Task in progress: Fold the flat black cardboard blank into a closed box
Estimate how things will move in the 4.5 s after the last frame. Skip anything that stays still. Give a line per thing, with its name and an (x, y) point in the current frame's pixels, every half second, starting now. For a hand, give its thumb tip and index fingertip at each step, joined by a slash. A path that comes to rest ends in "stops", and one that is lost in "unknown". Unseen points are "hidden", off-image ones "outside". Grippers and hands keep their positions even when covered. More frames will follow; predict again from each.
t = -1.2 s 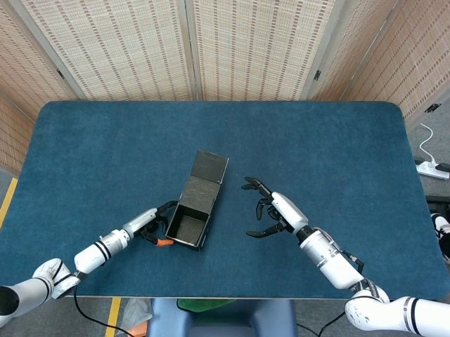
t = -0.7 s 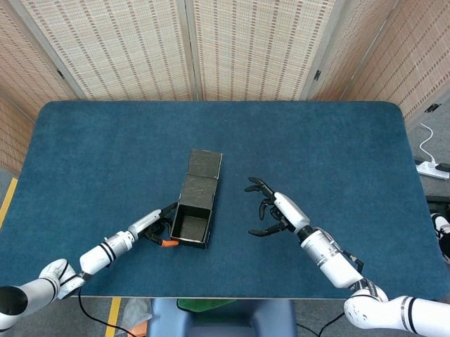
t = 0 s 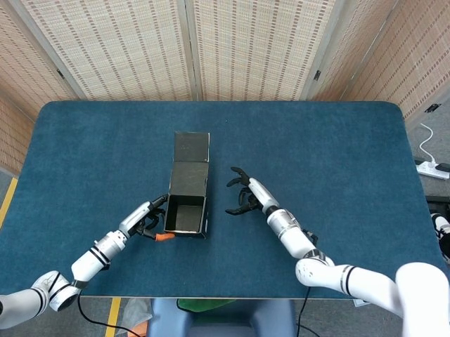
black cardboard box: (188, 186) (193, 197) (185, 225) (182, 230) (183, 230) (185, 229) (186, 221) (186, 223) (187, 228) (187, 228)
left robot hand: (174, 236)/(168, 196) (176, 242)/(174, 201) (174, 241)/(175, 202) (168, 242)/(172, 202) (168, 245)/(170, 201) (152, 242)/(155, 198) (138, 236)/(141, 191) (130, 232)/(131, 188) (105, 226)/(101, 182) (82, 237)/(74, 192)
right robot hand: (226, 211)/(227, 185) (193, 195)/(191, 168) (182, 208)/(180, 182) (190, 238)/(184, 209) (192, 240)/(181, 206) (192, 241)/(179, 209) (192, 234)/(178, 220) (199, 233)/(187, 221) (241, 221)/(230, 205) (317, 230)/(308, 198)

